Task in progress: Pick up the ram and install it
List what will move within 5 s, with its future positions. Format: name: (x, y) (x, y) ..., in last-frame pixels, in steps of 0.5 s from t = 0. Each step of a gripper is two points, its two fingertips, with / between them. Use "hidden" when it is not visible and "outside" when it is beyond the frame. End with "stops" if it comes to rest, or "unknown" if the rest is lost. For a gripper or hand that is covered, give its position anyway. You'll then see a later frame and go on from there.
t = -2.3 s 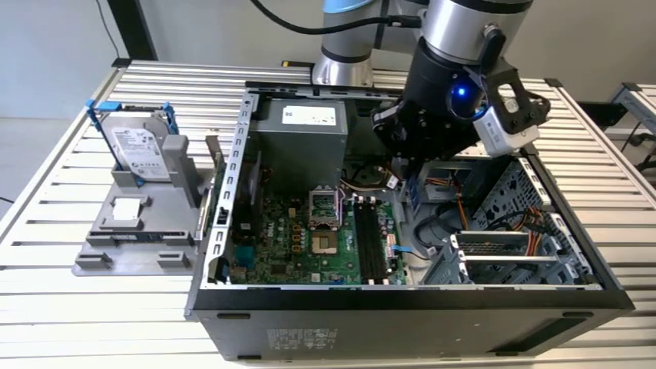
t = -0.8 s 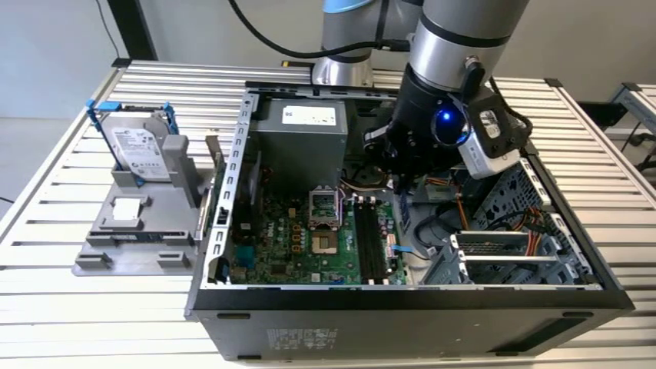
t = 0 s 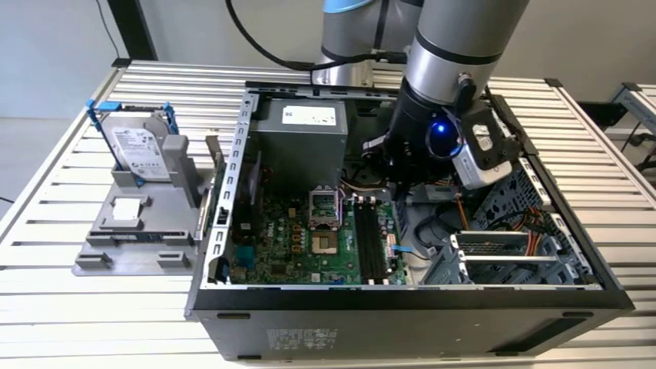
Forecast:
RAM stick: (399, 215) (397, 219) (396, 223) (394, 226) (393, 230) (391, 233) (389, 236) (387, 239) (387, 242) (387, 245) (387, 247)
gripper: (397, 196)/(397, 196) (397, 200)/(397, 200) (398, 204)/(398, 204) (398, 208)/(398, 208) (396, 212)/(396, 212) (395, 214)/(395, 214) (394, 217)/(394, 217) (391, 221)/(391, 221) (388, 224)/(388, 224) (389, 227)/(389, 227) (389, 231)/(389, 231)

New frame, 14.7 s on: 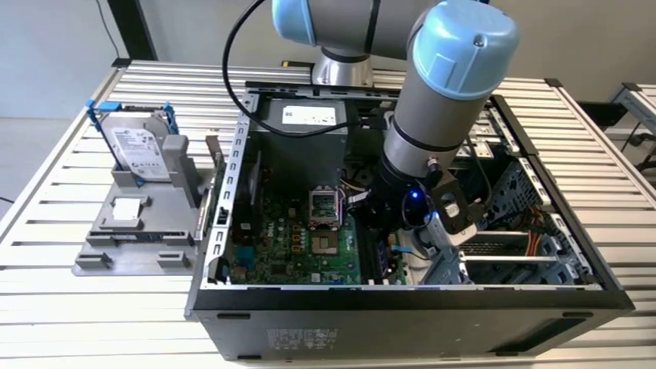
gripper: (379, 239)/(379, 239) (379, 239)/(379, 239) (408, 236)/(353, 233) (412, 229)/(355, 226) (414, 223)/(356, 220) (383, 227)/(383, 227) stops

